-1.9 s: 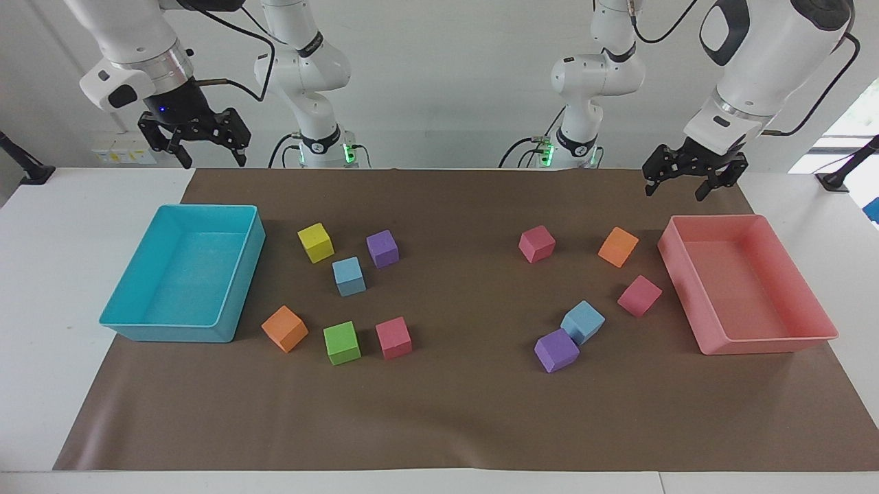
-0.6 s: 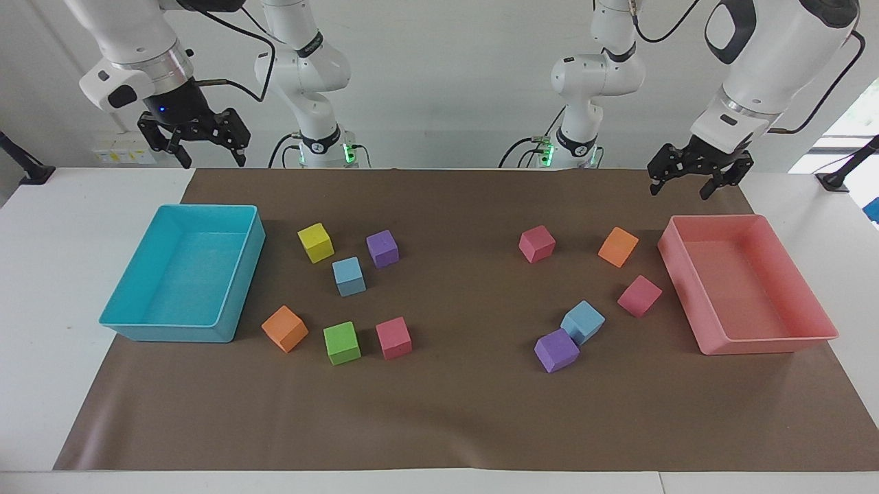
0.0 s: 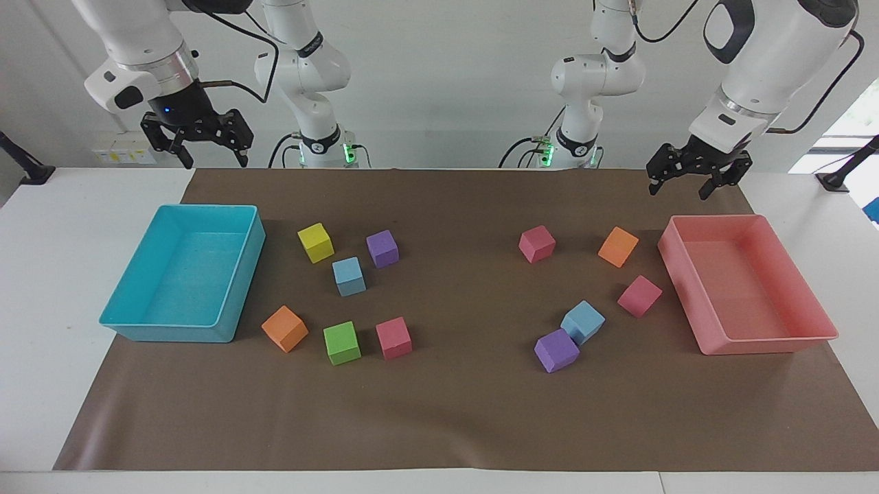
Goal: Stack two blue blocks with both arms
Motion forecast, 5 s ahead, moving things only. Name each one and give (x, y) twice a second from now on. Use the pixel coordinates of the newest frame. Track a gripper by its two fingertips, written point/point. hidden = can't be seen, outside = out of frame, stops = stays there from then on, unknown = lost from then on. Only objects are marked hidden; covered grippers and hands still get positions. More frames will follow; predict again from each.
robot's right gripper: (191, 164)/(242, 163) (191, 164)/(242, 163) (188, 164)/(238, 163) (199, 171)/(249, 169) (266, 218)/(311, 211) (306, 254)/(347, 243) (317, 269)/(354, 253) (321, 278)/(357, 263) (330, 283)/(365, 268) stops

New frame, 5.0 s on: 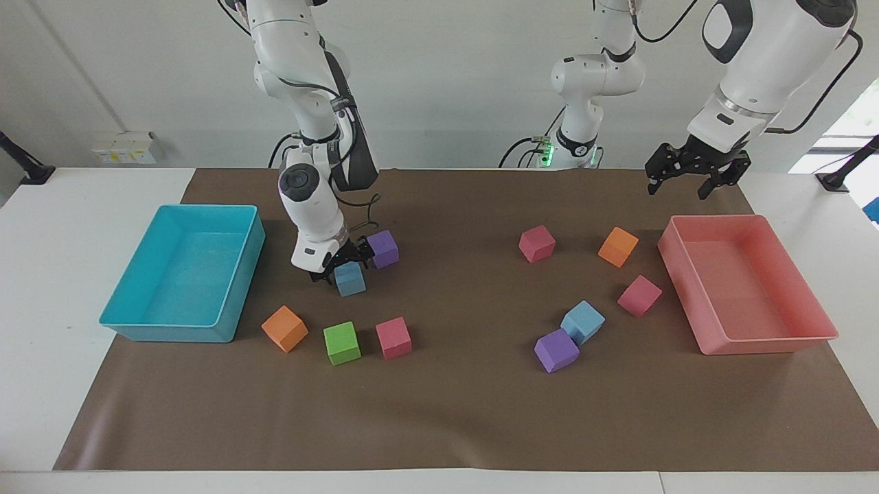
blue block: (349, 277) (349, 279) (355, 269) (409, 271) (444, 275) (458, 278) stops
robot's left gripper: (656, 191)/(703, 194) (656, 191)/(703, 194) (656, 191)/(703, 194) (656, 191)/(703, 194) (656, 191)/(703, 194) (656, 191)/(704, 195) (657, 191)/(704, 195) (660, 197)/(708, 201) (661, 234)/(707, 234) (628, 295)/(668, 287) (609, 334)/(645, 320)
robot's right gripper: (337, 282)/(360, 272) (336, 281)/(358, 273) (351, 267)/(374, 262) (398, 263)/(420, 260) (439, 277)/(461, 275) (445, 277)/(467, 274) (451, 281)/(472, 278) (449, 280)/(470, 278) (448, 280)/(469, 278) (442, 278)/(478, 273) (437, 267)/(476, 263)

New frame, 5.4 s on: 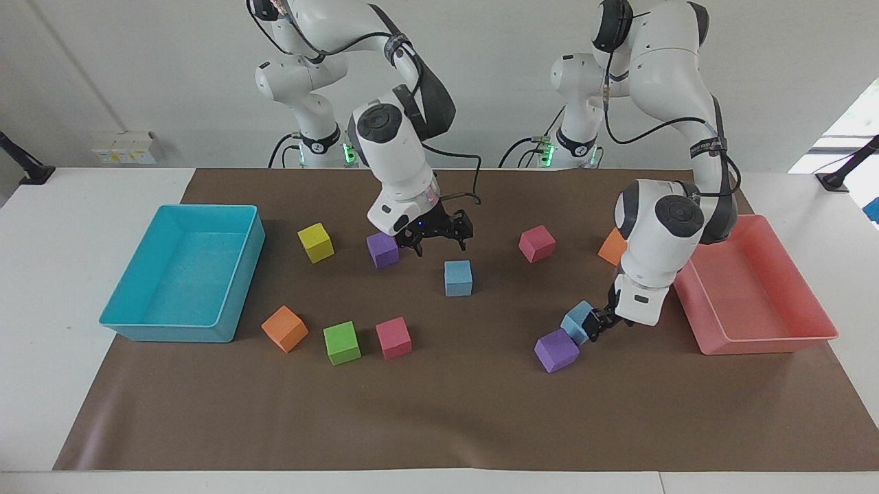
blue block: (582, 322) (582, 322) (584, 322) (594, 319) (602, 304) (565, 287) (510, 272) (477, 265) (463, 265) stops
robot's left gripper: (597, 340)/(631, 325) (575, 334)/(608, 320) (578, 333)/(600, 324) (584, 332)/(605, 323) (603, 314)/(625, 306) (554, 294)/(579, 289) (491, 274)/(516, 273) (460, 270)/(484, 270) (452, 273)/(476, 273) (446, 270)/(469, 270) (446, 269)/(470, 270)
robot's right gripper: (422, 255)/(462, 250) (413, 264)/(443, 253) (430, 267)/(433, 266) (429, 284)/(429, 284) stops

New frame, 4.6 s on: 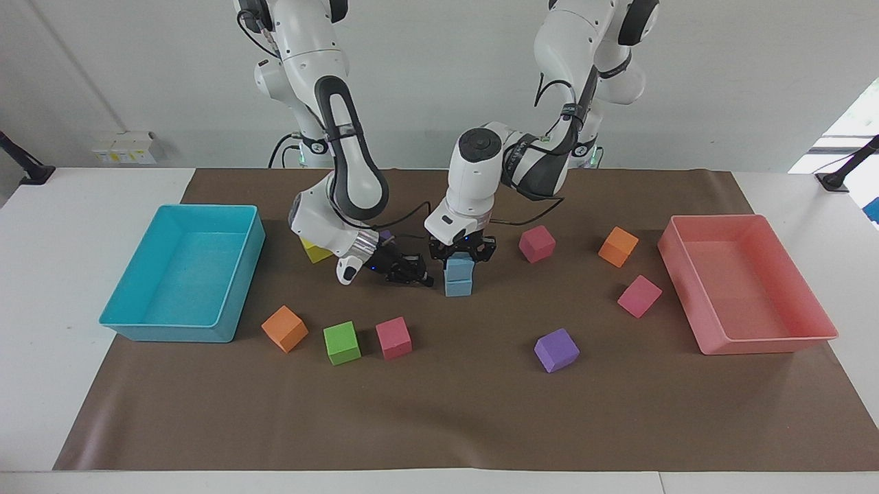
robot's left gripper: (446, 269)/(469, 270) (446, 269)/(470, 270) (447, 269)/(470, 270) (446, 269)/(470, 270) (441, 268)/(475, 269) (439, 266)/(477, 268) (442, 254)/(482, 255) (495, 248)/(536, 245) (602, 224)/(648, 226) (618, 199)/(664, 202) (648, 199)/(698, 201)
robot's right gripper: (432, 285)/(432, 285) (432, 285)/(432, 285) (432, 285)/(432, 285) (432, 285)/(432, 285) (432, 285)/(432, 285) (432, 285)/(432, 285) (429, 286)/(430, 286) (423, 287)/(427, 285) (392, 285)/(418, 271) (358, 271)/(393, 260) (314, 247)/(352, 245)

